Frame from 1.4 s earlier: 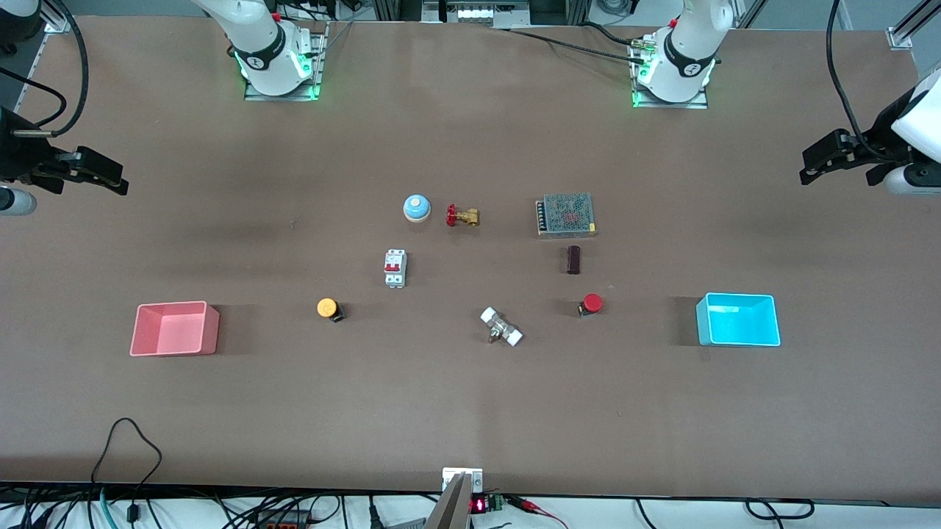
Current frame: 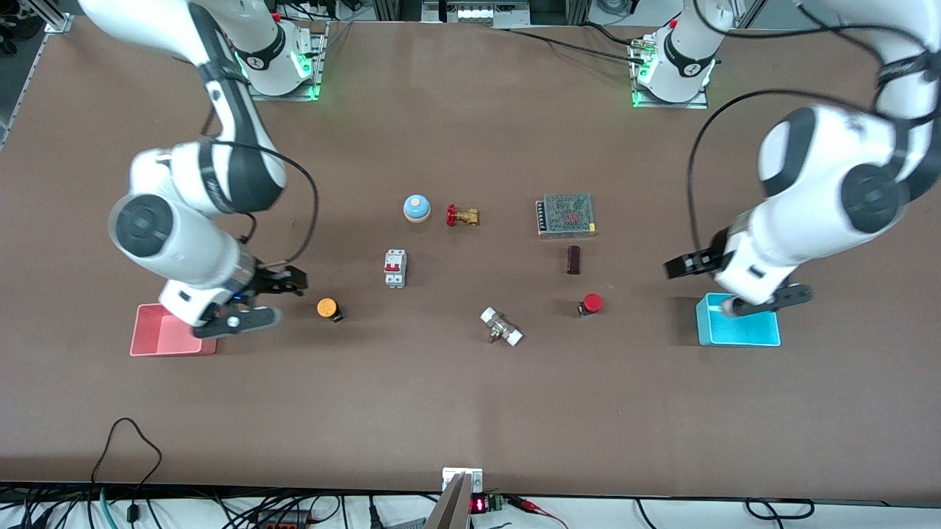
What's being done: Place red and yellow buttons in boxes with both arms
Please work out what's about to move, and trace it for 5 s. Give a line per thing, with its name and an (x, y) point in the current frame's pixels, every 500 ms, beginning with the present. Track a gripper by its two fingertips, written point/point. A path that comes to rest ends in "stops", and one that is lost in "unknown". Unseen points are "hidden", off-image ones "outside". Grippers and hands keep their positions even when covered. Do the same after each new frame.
red push button: (590, 304) (590, 304) hidden hidden hidden hidden (691, 323) (738, 325) (763, 320) (746, 320) (741, 319)
robot's left gripper: (669, 274)/(714, 264) (599, 303)/(637, 287) (578, 308)/(614, 292) (579, 304)/(602, 293) (585, 306)/(600, 299) (617, 313)/(633, 307) (677, 316)/(695, 312) (726, 319)/(745, 317) (752, 314)/(771, 313) (736, 315)/(753, 314) (730, 317)/(756, 316)
robot's right gripper: (252, 301)/(299, 292) (306, 302)/(348, 290) (307, 314)/(347, 301) (309, 312)/(348, 300) (312, 317)/(348, 306) (324, 315)/(339, 311) (314, 316)/(329, 312) (217, 321)/(235, 320) (167, 320)/(184, 321) (167, 331)/(183, 331) (167, 338)/(189, 338)

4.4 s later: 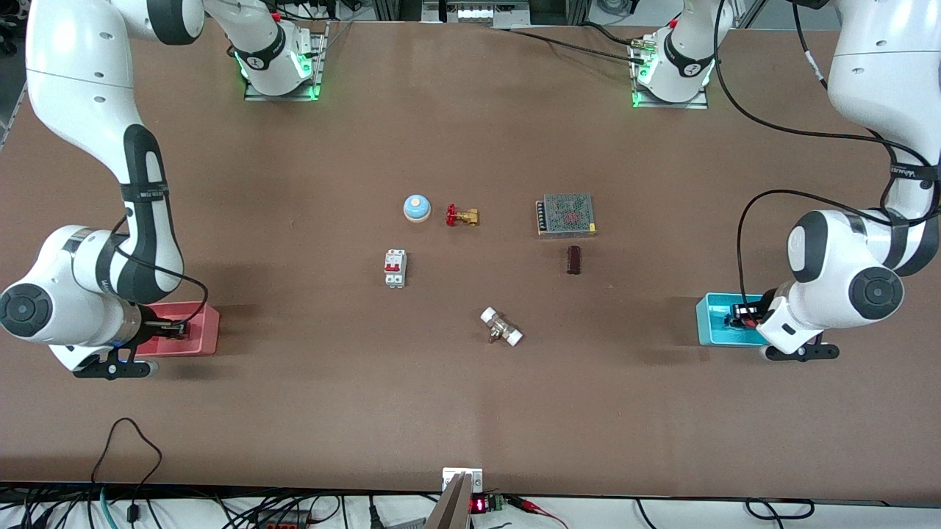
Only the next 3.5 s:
robot's left gripper: (737, 314)/(755, 314) (731, 316)/(753, 315) (733, 330)/(776, 328) (739, 313)/(788, 314) (766, 272)/(823, 271) (784, 237)/(843, 236) (806, 207)/(868, 206) (820, 199)/(883, 196)
robot's right gripper: (165, 331)/(182, 331) (168, 338)/(187, 338) (151, 339)/(193, 340) (131, 325)/(176, 325) (111, 284)/(160, 280) (73, 211)/(132, 207) (69, 205)/(128, 202) (74, 183)/(133, 180)

